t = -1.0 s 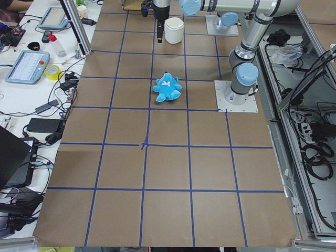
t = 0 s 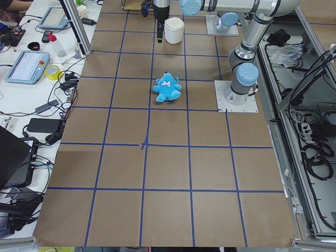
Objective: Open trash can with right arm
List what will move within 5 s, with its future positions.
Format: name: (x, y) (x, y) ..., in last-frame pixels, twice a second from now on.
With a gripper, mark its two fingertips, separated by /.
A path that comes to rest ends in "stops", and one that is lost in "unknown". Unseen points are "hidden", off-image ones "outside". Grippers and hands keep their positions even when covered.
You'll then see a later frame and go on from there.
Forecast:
robot's right gripper: outside outside outside outside outside (174, 3)/(174, 2) (177, 8)/(177, 8) (176, 12)/(176, 12) (175, 15)/(175, 15) (178, 19)/(178, 19) (178, 20)/(178, 20)

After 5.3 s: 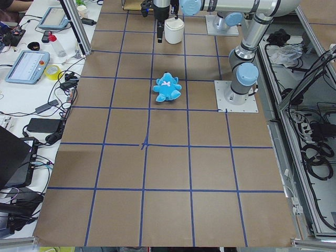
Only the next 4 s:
robot's right gripper: (177, 20)/(177, 20) (176, 21)/(176, 21) (176, 22)/(176, 21) (174, 10)/(174, 10) outside outside outside outside outside

